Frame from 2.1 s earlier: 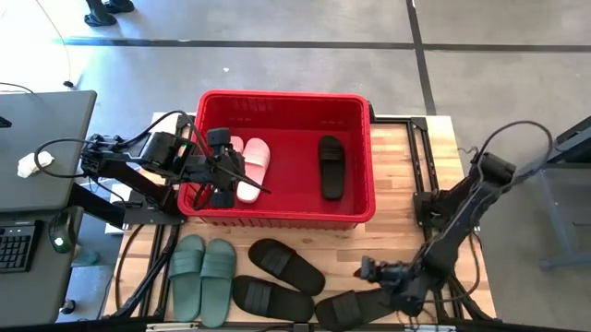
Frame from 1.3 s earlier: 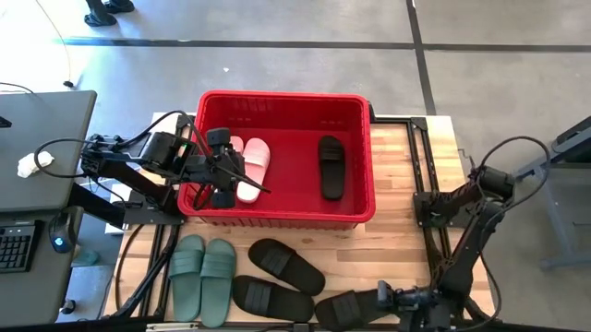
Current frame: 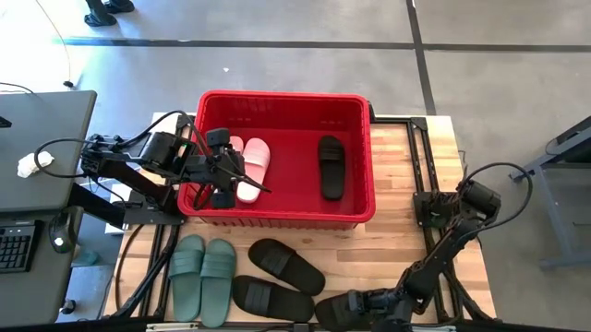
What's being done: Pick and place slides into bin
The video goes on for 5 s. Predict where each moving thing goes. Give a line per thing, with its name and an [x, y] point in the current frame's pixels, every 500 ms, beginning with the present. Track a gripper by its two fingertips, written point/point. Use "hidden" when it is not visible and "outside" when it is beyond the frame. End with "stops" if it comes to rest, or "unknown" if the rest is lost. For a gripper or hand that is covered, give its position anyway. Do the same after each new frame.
black slide sandal: [356, 308] [356, 310] [359, 283] [362, 256] [357, 205] [346, 138] [318, 119] [298, 133] [298, 146] [302, 153] [304, 158]
robot's right gripper: [349, 311]/[345, 310] [347, 310]/[346, 310] [354, 300]/[354, 300] [367, 271]/[367, 271] [369, 168]/[369, 168] [362, 116]/[362, 116] [336, 90]/[336, 90] [305, 117]/[305, 117] [304, 129]/[304, 129] [305, 139]/[305, 139] [305, 144]/[305, 144]

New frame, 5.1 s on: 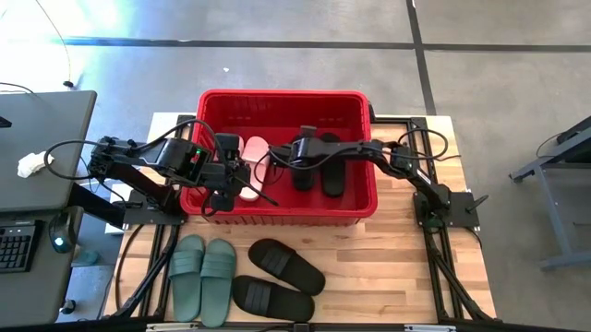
robot's left gripper: [244, 163]/[242, 179] [244, 163]/[243, 179] [244, 163]/[243, 179] [245, 163]/[243, 179] [245, 163]/[243, 179] [245, 163]/[243, 179] [245, 163]/[243, 179] [248, 164]/[247, 180] [253, 166]/[252, 182] [253, 169]/[253, 185] [252, 172]/[252, 189]
robot's right gripper: [305, 147]/[305, 147] [304, 150]/[304, 149] [306, 148]/[307, 141] [303, 153]/[304, 145] [303, 156]/[304, 148] [303, 152]/[304, 144] [311, 142]/[313, 133] [332, 177]/[330, 165] [382, 261]/[372, 248] [351, 254]/[347, 243] [303, 262]/[299, 255]

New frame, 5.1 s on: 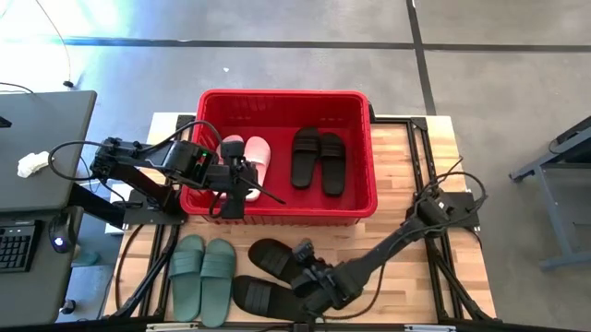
robot's right gripper: [299, 262]/[295, 254] [284, 274]/[280, 266] [288, 275]/[283, 267] [284, 269]/[279, 262] [284, 265]/[279, 258] [289, 267]/[284, 260] [282, 271]/[277, 263] [281, 266]/[275, 258] [286, 267]/[280, 260] [281, 262]/[276, 255] [279, 262]/[273, 254]

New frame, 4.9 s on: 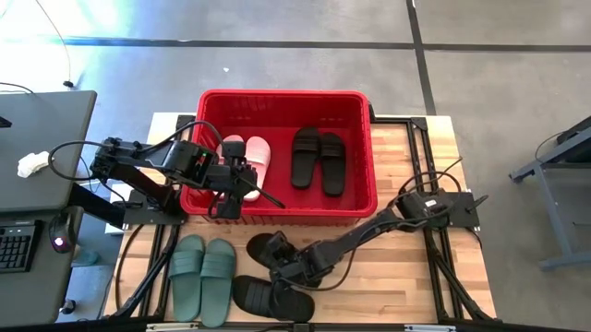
black slide with ribbed strap: [284, 260] [282, 256] [283, 258] [288, 269] [303, 279] [325, 242] [335, 174] [336, 159] stops
robot's left gripper: [251, 174]/[250, 190] [251, 174]/[250, 190] [251, 172]/[250, 189] [251, 172]/[250, 188] [251, 172]/[250, 188] [251, 171]/[250, 187] [251, 169]/[251, 185] [254, 161]/[250, 177] [255, 160]/[250, 176] stops
robot's right gripper: [278, 260]/[273, 253] [275, 255]/[271, 248] [273, 253]/[273, 253] [277, 263]/[277, 263] [288, 264]/[288, 264] [320, 224]/[320, 224] [340, 149]/[340, 149] [339, 109]/[339, 109] [333, 124]/[333, 124] [334, 134]/[334, 134] [333, 143]/[333, 143]

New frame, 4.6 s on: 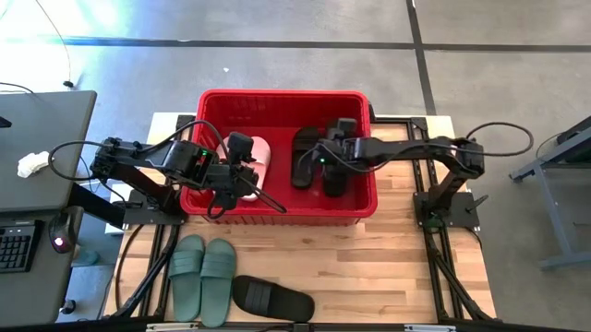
robot's right gripper: [336, 137]/[336, 137] [332, 143]/[332, 143] [334, 140]/[334, 140] [333, 143]/[333, 141] [332, 147]/[334, 138] [332, 152]/[335, 142] [333, 155]/[335, 145] [332, 158]/[335, 148] [333, 154]/[336, 143] [332, 157]/[337, 142] [331, 161]/[335, 146]

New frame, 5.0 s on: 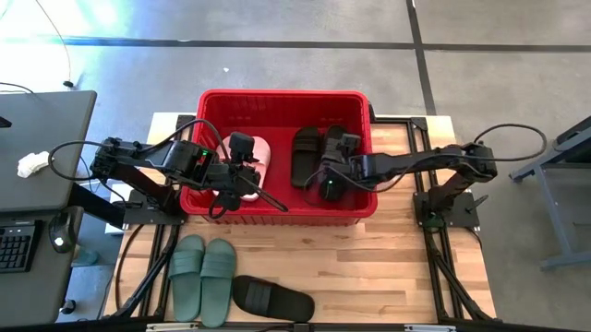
robot's left gripper: [258, 161]/[255, 177] [258, 161]/[255, 177] [274, 183]/[270, 201] [268, 182]/[265, 200] [267, 176]/[266, 193] stops
robot's right gripper: [331, 161]/[335, 146] [335, 144]/[345, 127] [359, 189]/[353, 166] [354, 235]/[346, 216] [333, 253]/[323, 242] [318, 272]/[310, 263] [306, 278]/[298, 271] [297, 294]/[289, 289] [283, 299]/[273, 295] [274, 305]/[263, 302] [273, 296]/[262, 293]

